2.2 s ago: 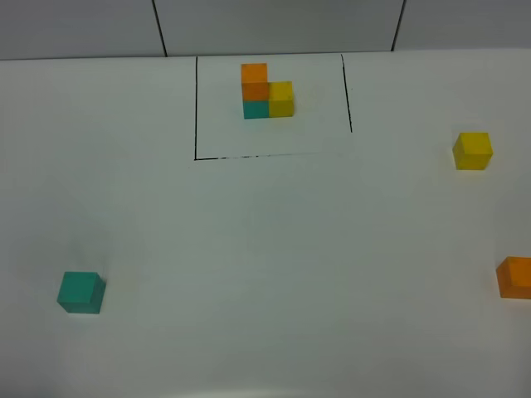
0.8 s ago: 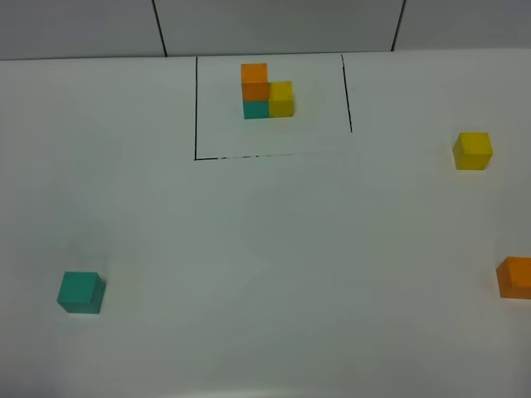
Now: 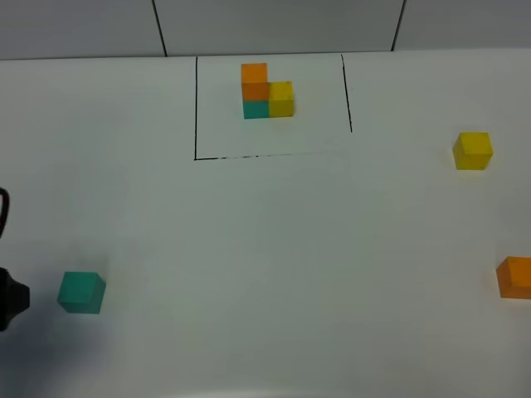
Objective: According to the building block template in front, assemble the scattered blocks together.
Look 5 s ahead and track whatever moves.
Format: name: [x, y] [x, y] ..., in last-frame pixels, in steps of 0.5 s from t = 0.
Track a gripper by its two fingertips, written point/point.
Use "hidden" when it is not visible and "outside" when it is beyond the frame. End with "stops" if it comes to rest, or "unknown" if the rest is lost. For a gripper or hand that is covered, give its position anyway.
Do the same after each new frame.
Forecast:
teal cube: [81, 293] [81, 293] [81, 293] [81, 293] [81, 293] [81, 293] [81, 292] [105, 265] [133, 233] [198, 203] [256, 194]
left gripper: [18, 312]/[25, 297] [47, 288]/[54, 273] [75, 289]/[82, 269] [88, 288]/[96, 266] [86, 287]/[94, 267] [85, 288]/[94, 269] [85, 290]/[92, 272] [111, 268]/[110, 249] [142, 240]/[132, 222] [208, 216]/[193, 194] [263, 210]/[251, 184]

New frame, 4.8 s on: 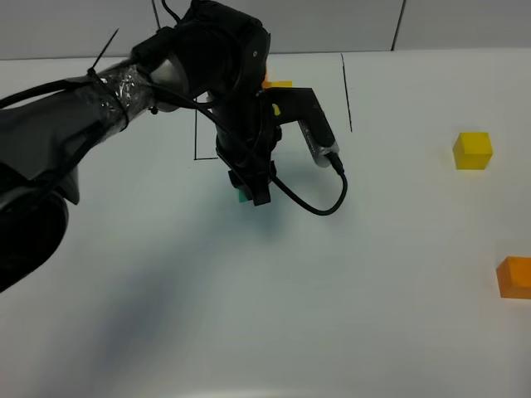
teal cube: [251, 185] [263, 206] [284, 211] stops
left gripper: [261, 203]/[246, 177] [265, 221]/[259, 193] [288, 235]/[283, 199] [287, 232]/[283, 198] [287, 229]/[283, 198] [271, 216]/[266, 188] [193, 165]/[183, 144] [106, 149]/[96, 133] [8, 177]/[2, 163] outside outside

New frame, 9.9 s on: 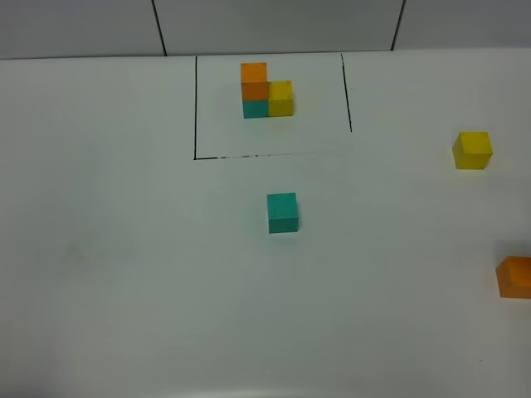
yellow cube: [473, 151] [473, 151] [473, 151] [473, 151] [473, 151] [477, 153] [469, 152] [414, 172] [358, 192] [345, 197] [332, 203]
right gripper: outside outside [499, 160]/[529, 156] [465, 154]/[518, 148] [446, 160]/[507, 155] [463, 162]/[496, 157] [462, 165]/[485, 151] [419, 190]/[423, 167] [375, 216]/[362, 182] [363, 223]/[349, 188] [350, 230]/[336, 194]

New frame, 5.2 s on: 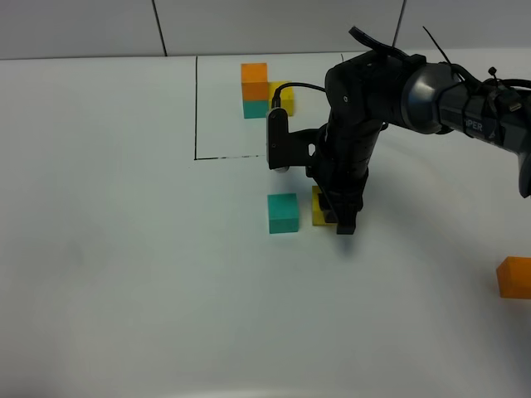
yellow cube: [327, 206] [323, 210] [317, 212] [312, 213] stops
orange cube: [518, 278] [518, 278] [518, 278] [518, 278] [518, 278] [518, 278] [518, 278] [518, 278] [518, 278] [518, 278] [465, 252]
right gripper: [345, 233]/[331, 197] [340, 237]/[327, 201] [335, 239]/[322, 202] [330, 241]/[317, 204] [330, 241]/[317, 204] [348, 242]/[334, 209] [399, 245]/[382, 225] [448, 251]/[434, 241] [483, 278]/[519, 264] [490, 285]/[527, 271] [449, 270]/[472, 248]

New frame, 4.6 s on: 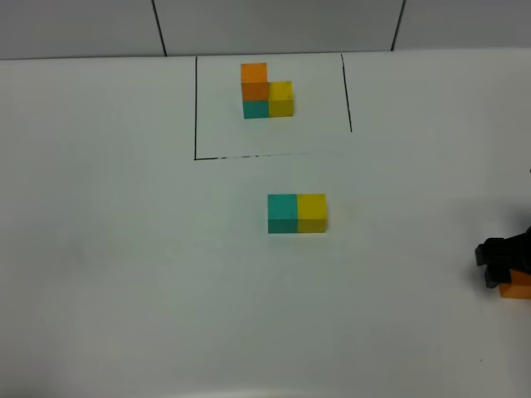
orange cube: [518, 278] [458, 249] [398, 220] [341, 203] [298, 199] [283, 198] stops
right gripper: [491, 286]/[528, 272] [443, 268]/[465, 244] [395, 250]/[402, 217] [346, 237]/[343, 198] [304, 229]/[300, 192] [288, 227]/[285, 190] [285, 227]/[285, 191] stops

